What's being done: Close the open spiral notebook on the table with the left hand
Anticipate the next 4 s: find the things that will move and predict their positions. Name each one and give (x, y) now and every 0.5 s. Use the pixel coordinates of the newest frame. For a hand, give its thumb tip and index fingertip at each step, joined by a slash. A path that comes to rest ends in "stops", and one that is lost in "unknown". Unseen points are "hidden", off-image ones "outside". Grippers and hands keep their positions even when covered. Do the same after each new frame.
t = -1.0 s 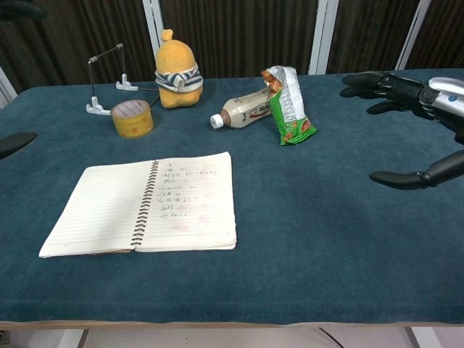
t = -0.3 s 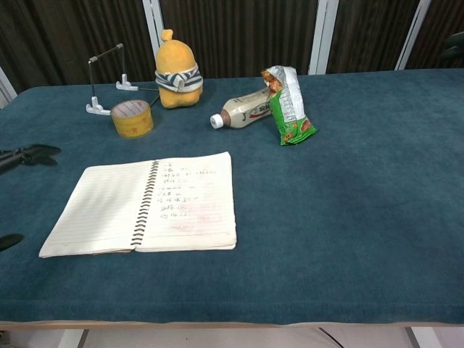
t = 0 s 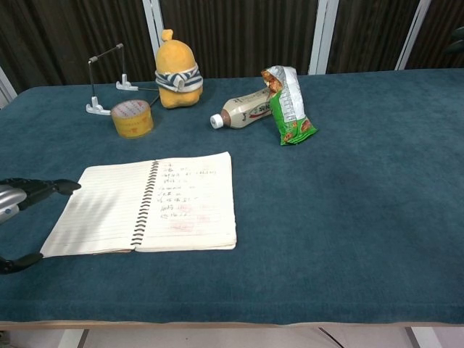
spiral notebook: (146, 206) (146, 206) (147, 204) (150, 201) (158, 198) (171, 189) (194, 187) (200, 196) (201, 197)
left hand: (43, 255)/(80, 186) (63, 261)/(98, 197) (76, 257)/(105, 202) (81, 240)/(105, 204) (85, 213)/(100, 203) (104, 187)/(115, 189) (149, 192)/(189, 135) (178, 199)/(195, 116) (60, 147)/(72, 97)

